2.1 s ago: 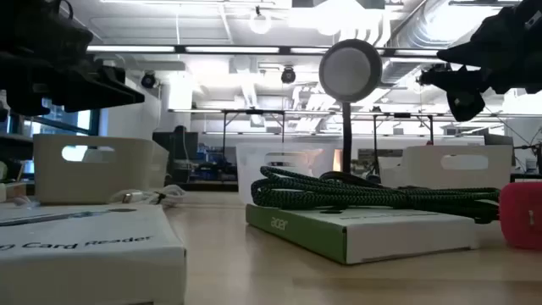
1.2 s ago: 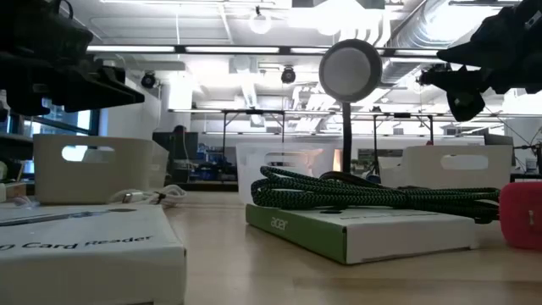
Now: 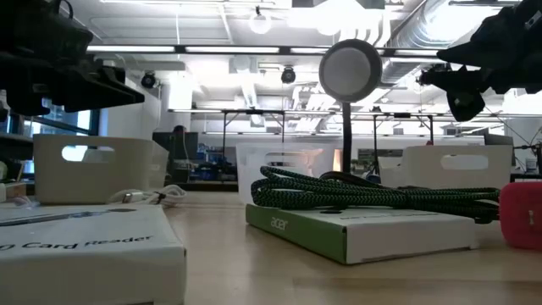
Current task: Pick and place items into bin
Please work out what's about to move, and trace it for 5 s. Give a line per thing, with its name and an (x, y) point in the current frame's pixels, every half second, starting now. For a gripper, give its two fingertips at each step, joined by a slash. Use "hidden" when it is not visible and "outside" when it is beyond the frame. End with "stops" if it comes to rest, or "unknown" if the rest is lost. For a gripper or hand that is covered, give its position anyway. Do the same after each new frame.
robot's left gripper: (141, 85)/(133, 86) (141, 85)/(133, 86) (139, 82)/(130, 79) (143, 30)/(134, 19) (142, 24)/(133, 12) outside outside outside (111, 3)/outside (120, 5)/outside outside
robot's right gripper: (437, 60)/(425, 79) (436, 61)/(425, 79) (436, 61)/(425, 79) (431, 31)/(423, 57) (422, 44)/(418, 68) outside/(423, 14) outside/(399, 3) outside/(440, 1) (529, 9)/(506, 50) (496, 28)/(478, 60) (490, 45)/(473, 74)

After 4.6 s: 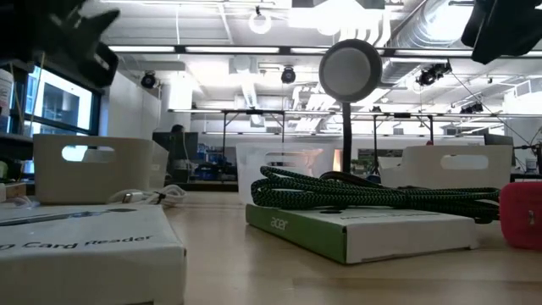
robot's left gripper: outside outside (101, 51)/(80, 40) (104, 63)/(85, 55) (104, 63)/(85, 55) (104, 63)/(85, 55) (104, 64)/(85, 56) (104, 65)/(85, 57) (105, 65)/(86, 58) (105, 65)/(86, 58) (110, 67)/(92, 60)
robot's right gripper: (488, 32)/(473, 63) (486, 55)/(469, 79) outside/(528, 112) outside outside outside outside outside outside outside (540, 130)/outside

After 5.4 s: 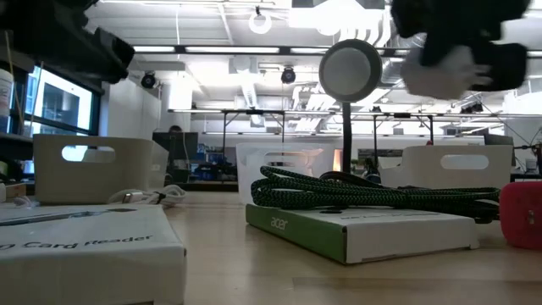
white wall charger: (440, 73) (377, 59) (378, 66) (420, 79) (437, 106) (429, 134) (426, 153) hidden hidden hidden hidden
robot's left gripper: (125, 51)/(110, 43) outside outside outside (158, 7)/outside (156, 5)/outside (156, 5)/outside (156, 5)/outside (156, 5)/outside (158, 9)/outside (158, 17)/(149, 7)
robot's right gripper: (419, 64)/(430, 96) (358, 45)/(366, 78) (360, 66)/(371, 87) (413, 75)/(424, 86) (421, 112)/(434, 113) (426, 146)/(437, 141) (425, 156)/(435, 150) (426, 156)/(438, 150) (414, 124)/(425, 125) (428, 85)/(427, 101) outside/(423, 45)

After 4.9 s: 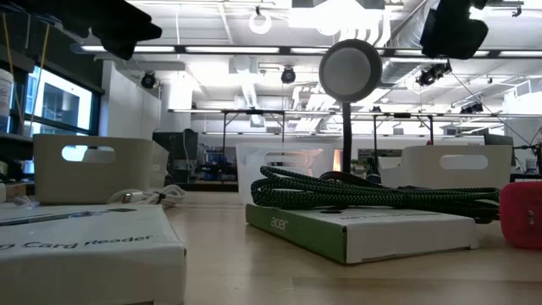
robot's left gripper: (159, 14)/(150, 4) (156, 21)/(148, 13) outside outside outside outside outside outside outside outside outside
robot's right gripper: (440, 13)/(425, 53) outside/(429, 50) (478, 31)/(436, 80) outside/(483, 87) outside/(496, 142) (538, 126)/(464, 133) outside/(483, 142) outside/(509, 139) outside/(517, 139) outside/(488, 124) outside/(496, 189)

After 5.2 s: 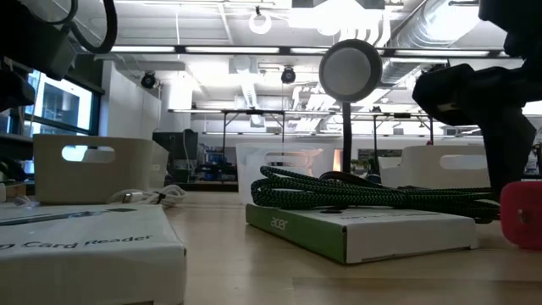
red wall charger: (526, 215) (527, 215) (528, 215) (534, 215) (519, 175) (491, 108) (465, 62) (450, 94) (434, 126) hidden hidden
robot's left gripper: outside outside outside outside outside outside (20, 142)/outside (21, 142)/outside (34, 140)/outside (26, 142)/outside (26, 142)/outside
robot's right gripper: outside/(507, 200) outside/(532, 219) outside outside outside outside/(525, 136) (463, 54)/(454, 69) (446, 101)/(449, 102) (434, 132)/(439, 130) (436, 144)/(442, 142) (432, 144)/(439, 141)

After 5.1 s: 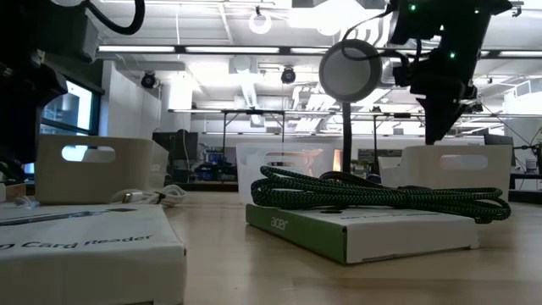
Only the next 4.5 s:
bundled white cable: (12, 202) (12, 202) (12, 202) (12, 202) (12, 202) (12, 202) (13, 200) (18, 197) (28, 165) (106, 83)
robot's left gripper: (24, 142)/outside outside outside outside outside outside outside outside outside (97, 62)/(96, 59)
robot's right gripper: (429, 142)/(435, 139) (405, 90)/(404, 96) (428, 49)/(410, 66) (417, 74)/(392, 91) (370, 62)/(358, 80) (383, 63)/(368, 81) (389, 73)/(376, 91) (381, 77)/(371, 92) (378, 80)/(370, 93) (378, 80)/(370, 93)

